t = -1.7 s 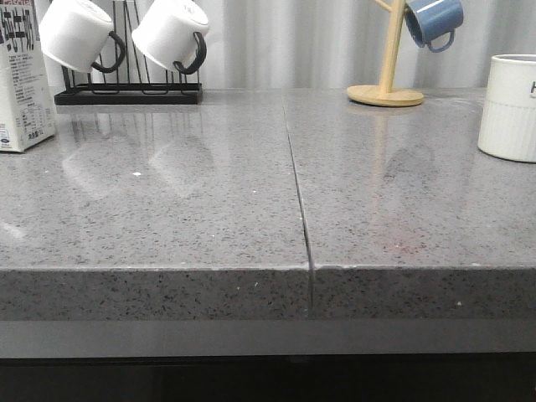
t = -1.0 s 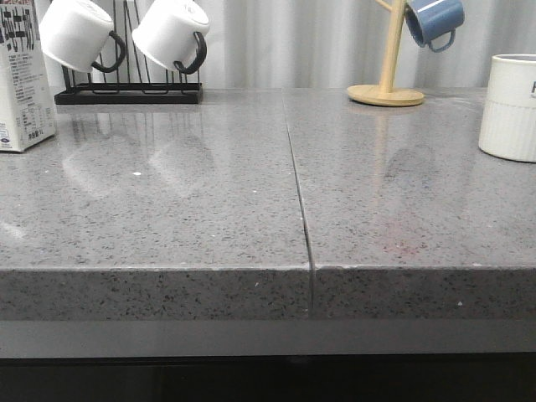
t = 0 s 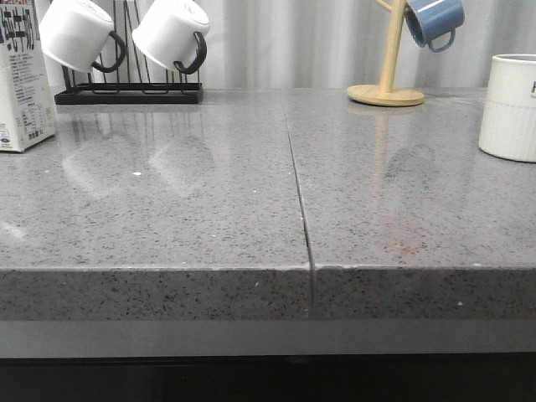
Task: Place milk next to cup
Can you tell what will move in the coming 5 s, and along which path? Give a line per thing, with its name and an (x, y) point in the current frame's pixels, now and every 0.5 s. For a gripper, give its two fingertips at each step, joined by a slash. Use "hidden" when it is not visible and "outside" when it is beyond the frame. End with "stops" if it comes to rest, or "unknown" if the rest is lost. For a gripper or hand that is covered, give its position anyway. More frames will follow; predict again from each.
cream HOME mug: (528, 108) (528, 108) (528, 108) (528, 108) (528, 108) (527, 105) (414, 76) (310, 98) (308, 102) (309, 106) (310, 109)
robot's right gripper: outside outside outside outside outside outside (465, 57)/(469, 57) (350, 79)/(353, 79) (342, 88)/(356, 87) (368, 99)/(387, 98) (472, 59)/(472, 59)

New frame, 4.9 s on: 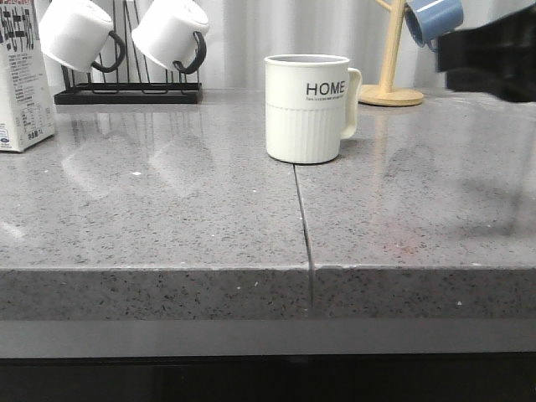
blue and white milk carton: (8, 67) (8, 67) (8, 67) (8, 67) (8, 67) (8, 67) (8, 67) (8, 67) (40, 56) (136, 45) (206, 57)
robot's left gripper: outside outside outside outside outside outside outside outside/(4, 74) outside/(18, 47) (113, 27)/(159, 26) (184, 40)/(229, 38)
robot's right gripper: (452, 70)/(453, 70) outside outside outside stops

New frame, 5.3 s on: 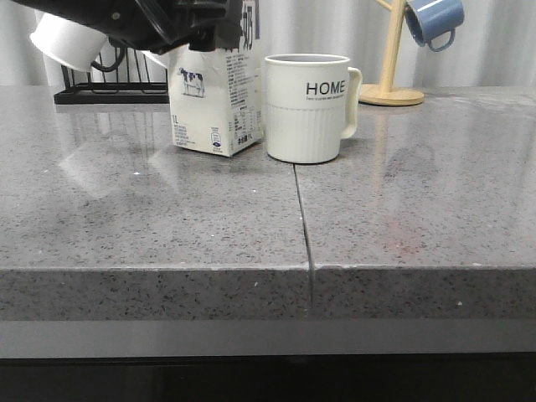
robot's left gripper: (196, 58)/(240, 57) (194, 59)/(246, 58) (173, 51)/(229, 48) outside outside outside outside outside outside outside outside

